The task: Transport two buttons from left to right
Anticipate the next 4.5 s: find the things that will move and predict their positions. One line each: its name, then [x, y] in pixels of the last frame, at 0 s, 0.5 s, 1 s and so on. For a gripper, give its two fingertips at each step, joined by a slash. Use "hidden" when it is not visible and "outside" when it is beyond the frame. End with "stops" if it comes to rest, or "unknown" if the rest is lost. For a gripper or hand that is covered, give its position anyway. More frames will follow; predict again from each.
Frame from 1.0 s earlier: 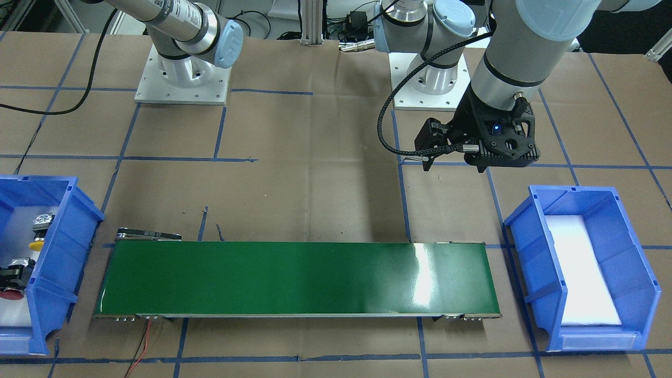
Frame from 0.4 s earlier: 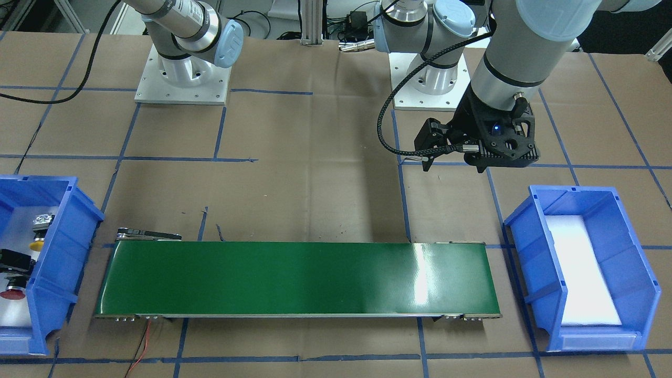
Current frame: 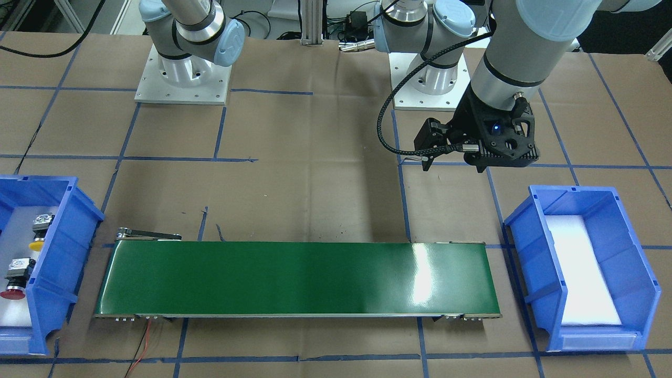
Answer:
robot's right gripper: outside [37, 202]/outside [153, 141]/[94, 149] [189, 111]/[137, 111] [201, 118]/[149, 118] [199, 124]/[147, 124] stops

